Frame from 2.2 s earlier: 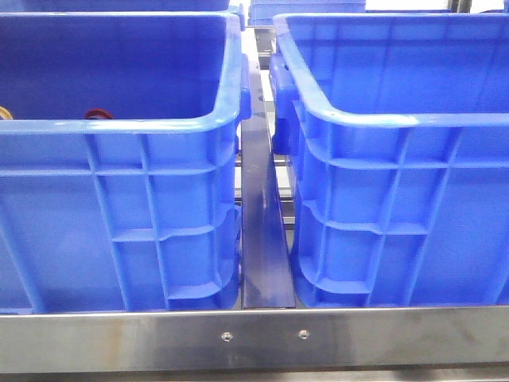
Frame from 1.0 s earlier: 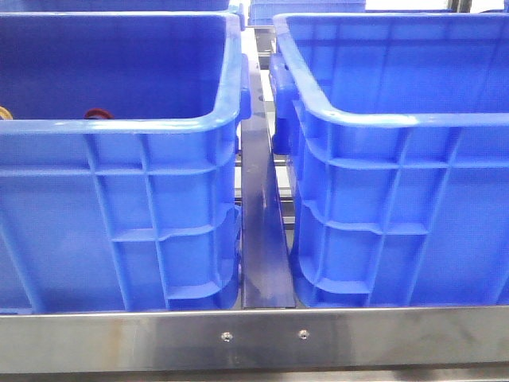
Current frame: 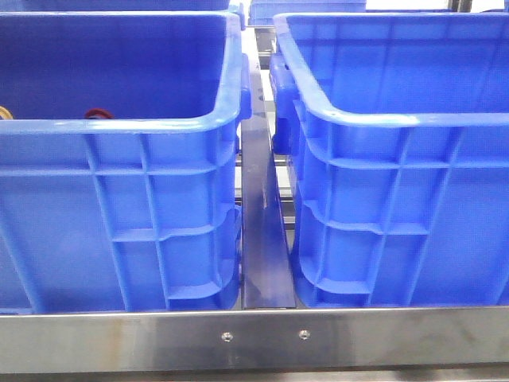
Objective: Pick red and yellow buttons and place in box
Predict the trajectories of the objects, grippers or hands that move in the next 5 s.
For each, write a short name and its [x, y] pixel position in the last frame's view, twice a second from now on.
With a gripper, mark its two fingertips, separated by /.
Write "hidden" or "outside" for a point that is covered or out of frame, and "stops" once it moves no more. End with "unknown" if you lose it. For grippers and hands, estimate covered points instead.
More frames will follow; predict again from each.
red push button: [96, 123] [96, 123] [96, 123] hidden [94, 97] hidden hidden hidden hidden hidden hidden
left gripper: outside outside [47, 123]/[108, 121] [64, 133]/[109, 128] [65, 113]/[99, 108] outside outside outside outside outside outside

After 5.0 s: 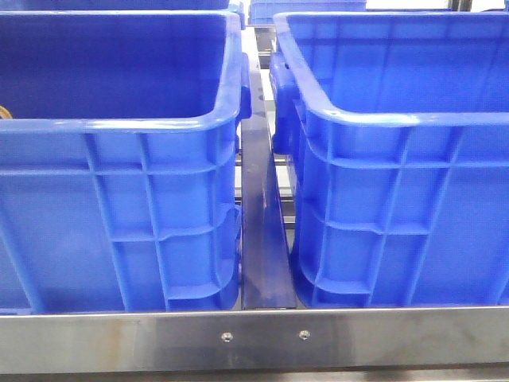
red push button: hidden hidden hidden hidden hidden [439, 89] hidden hidden hidden [437, 120] [437, 120]
right gripper: outside outside outside outside outside [417, 78]/[452, 78] [406, 101]/[441, 101] [408, 117]/[444, 118] [405, 98]/[454, 101] [396, 56]/[465, 61] outside

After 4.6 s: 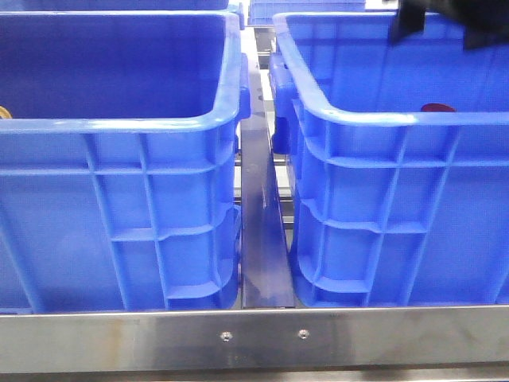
left gripper: outside outside outside outside outside [0, 76]/[2, 73] [0, 116]/[4, 114] [0, 125]/[4, 123] [0, 127]/[3, 126] outside outside

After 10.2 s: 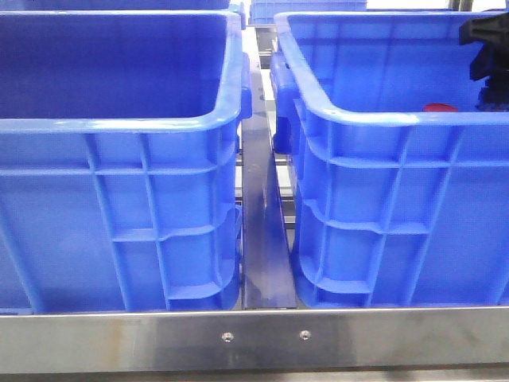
yellow push button: [496, 92] [484, 115] [484, 115] [488, 114] [493, 110] stops
right gripper: [474, 78]/[507, 81] [460, 108]/[496, 111] [459, 109]/[496, 111] [458, 110]/[501, 113] [454, 100]/[507, 104] [488, 34]/[507, 40] outside outside outside outside outside

